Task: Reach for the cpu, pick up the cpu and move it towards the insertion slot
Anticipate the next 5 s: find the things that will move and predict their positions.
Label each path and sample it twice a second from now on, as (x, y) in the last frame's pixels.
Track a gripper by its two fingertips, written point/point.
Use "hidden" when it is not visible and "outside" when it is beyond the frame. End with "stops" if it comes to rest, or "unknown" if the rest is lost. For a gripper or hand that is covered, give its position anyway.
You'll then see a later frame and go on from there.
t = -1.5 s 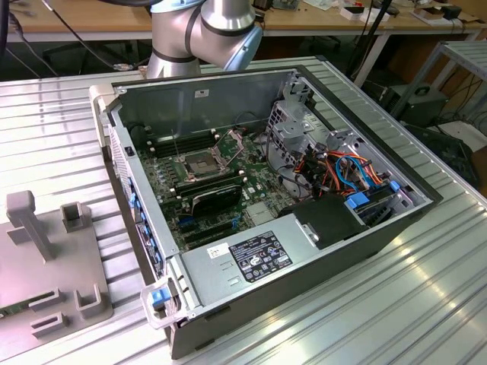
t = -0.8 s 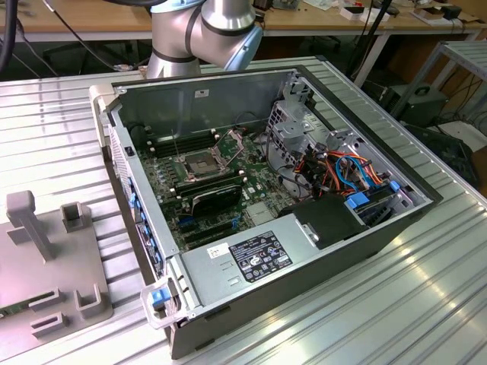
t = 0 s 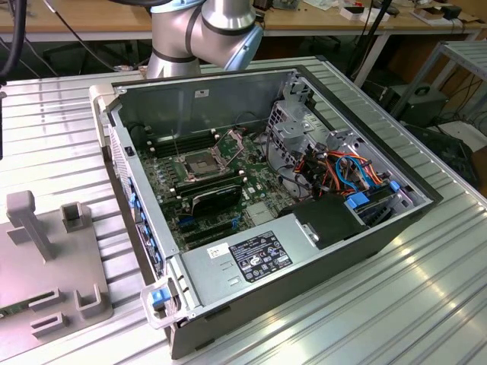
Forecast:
gripper: outside outside outside outside outside (3, 198)/outside (6, 197)/outside (9, 196)/outside (11, 196)/outside (16, 195)/outside (19, 194)/outside

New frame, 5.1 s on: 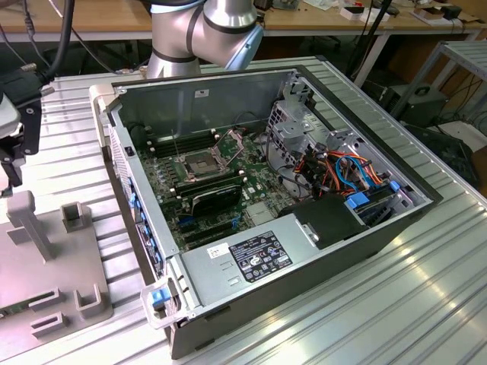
square silver CPU chip: (0, 181) (0, 180) (0, 179) (1, 179) (2, 178) (3, 177) (7, 176) (12, 176) (16, 175) (21, 174) (39, 171)
gripper: (20, 194)/outside (25, 193)/outside (28, 192)/outside (32, 191)/outside (34, 190)/outside (37, 190)/outside (41, 189)/outside (45, 188)/outside (49, 187)/outside (54, 186)/(5, 195) (73, 181)/(27, 190)

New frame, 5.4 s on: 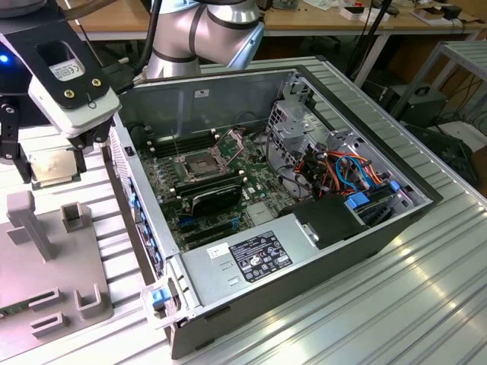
square silver CPU chip: (54, 168) (59, 167) (64, 166) (69, 165) (74, 164) (79, 163) (84, 162) (89, 161) (96, 160) (102, 158) (109, 157)
gripper: (82, 179)/(37, 188) (87, 178)/(42, 187) (91, 177)/(47, 185) (96, 176)/(53, 184) (100, 175)/(57, 183) (104, 174)/(61, 182) (109, 173)/(66, 181) (113, 172)/(72, 180) (119, 170)/(78, 178) (125, 169)/(84, 177) (131, 167)/(91, 175)

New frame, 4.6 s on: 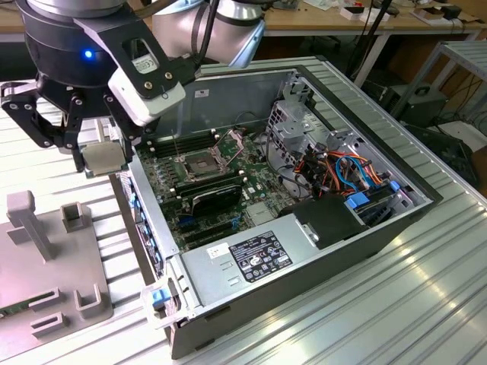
square silver CPU chip: (103, 158) (111, 157) (118, 155) (124, 154) (132, 153) (139, 151) (146, 150) (153, 149) (163, 147) (172, 145) (178, 144)
gripper: (126, 169)/(86, 176) (133, 167)/(93, 175) (139, 166)/(100, 173) (146, 164)/(107, 171) (151, 163)/(114, 170) (158, 161)/(121, 168) (164, 160)/(128, 167) (173, 158)/(138, 164) (183, 155)/(148, 162) (189, 154)/(155, 160) (194, 153)/(160, 159)

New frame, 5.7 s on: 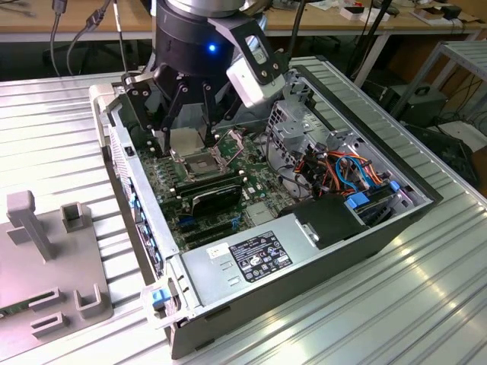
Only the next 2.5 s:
square silver CPU chip: (186, 142) (193, 141) (198, 140) (202, 139) (207, 138) (220, 136)
gripper: (201, 151)/(168, 157) (207, 150)/(174, 156) (213, 148)/(181, 154) (216, 148)/(185, 154) (220, 147)/(189, 153) (233, 144)/(204, 149)

